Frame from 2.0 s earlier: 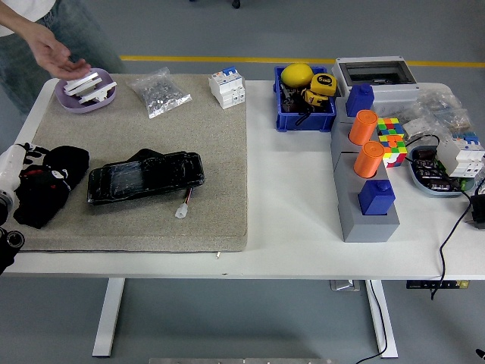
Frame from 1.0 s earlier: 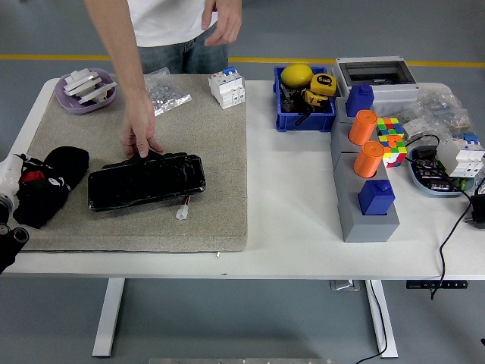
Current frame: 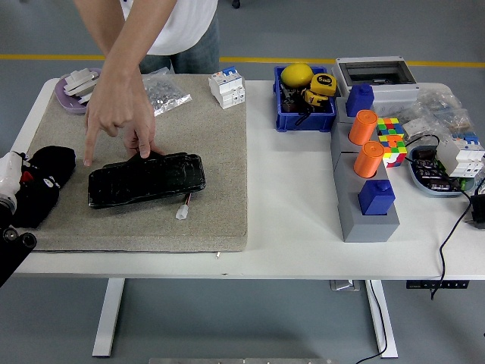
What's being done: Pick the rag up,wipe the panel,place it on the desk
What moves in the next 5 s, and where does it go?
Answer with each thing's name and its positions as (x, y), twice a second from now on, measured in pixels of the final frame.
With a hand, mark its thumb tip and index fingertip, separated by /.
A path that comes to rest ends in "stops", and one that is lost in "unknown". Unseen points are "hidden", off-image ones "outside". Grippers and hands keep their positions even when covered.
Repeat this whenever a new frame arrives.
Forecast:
black rag with red patch: (39, 186) (36, 177) (36, 176) (40, 177) (65, 188) (88, 191) (116, 190) (145, 188) (170, 190) (175, 191) (148, 186)
white and black robot hand: (58, 188)/(41, 168) (52, 177)/(36, 155) (52, 177)/(36, 154) (58, 179)/(41, 157) (82, 190)/(66, 168) (104, 194)/(88, 172) (131, 194)/(117, 171) (159, 194)/(148, 170) (184, 197)/(175, 172) (189, 198)/(180, 172) (163, 192)/(152, 167)
human hand on the right: (88, 130)/(87, 165) (126, 147)/(142, 177) (188, 81)/(202, 105) outside outside outside outside outside outside outside outside

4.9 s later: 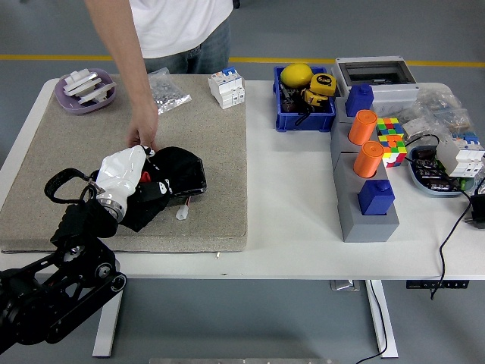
black rag with red patch: (155, 187) (121, 186) (89, 187) (80, 191) (112, 191) (156, 190) (172, 191) (150, 192) (114, 196) (86, 195) (64, 198)
white and black robot hand: (170, 193)/(159, 168) (137, 191)/(124, 167) (106, 191)/(91, 168) (97, 195)/(82, 172) (126, 196)/(113, 172) (168, 197)/(159, 171) (185, 199)/(178, 172) (164, 199)/(155, 174) (132, 202)/(119, 177) (102, 199)/(87, 175) (80, 202)/(64, 178)

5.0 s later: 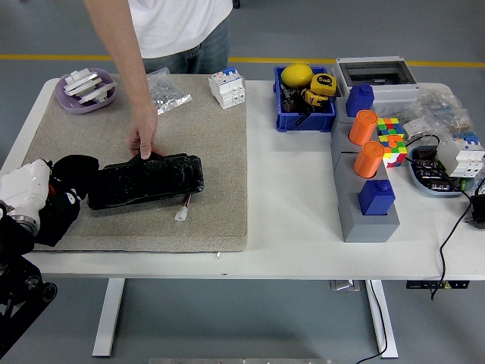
black rag with red patch: (64, 198) (107, 192) (157, 189) (172, 190) (146, 190) (111, 192) (83, 191) (61, 186) (45, 189) (40, 194) (41, 194)
white and black robot hand: (80, 202)/(64, 178) (122, 196)/(110, 171) (170, 196)/(163, 170) (185, 198)/(179, 172) (159, 197)/(149, 171) (125, 197)/(113, 172) (97, 195)/(83, 170) (76, 189)/(61, 166) (63, 191)/(44, 170) (57, 197)/(38, 175) (57, 199)/(41, 174)
human hand on the left: (145, 158)/(141, 156) (145, 158)/(141, 155) (145, 157)/(140, 155) (146, 158)/(141, 155) (145, 158)/(140, 155) (144, 158)/(140, 155) (144, 156)/(142, 155) (143, 144)/(152, 151) outside outside outside

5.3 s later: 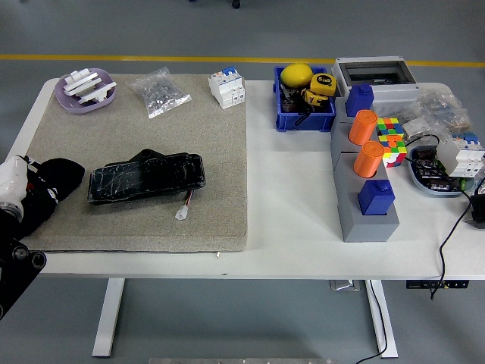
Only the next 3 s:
white and black robot hand: (59, 199)/(43, 172) (62, 181)/(39, 156) (64, 160)/(35, 138) (80, 139)/(46, 120) (91, 128)/(56, 110) (97, 116)/(62, 93) (97, 111)/(67, 88)

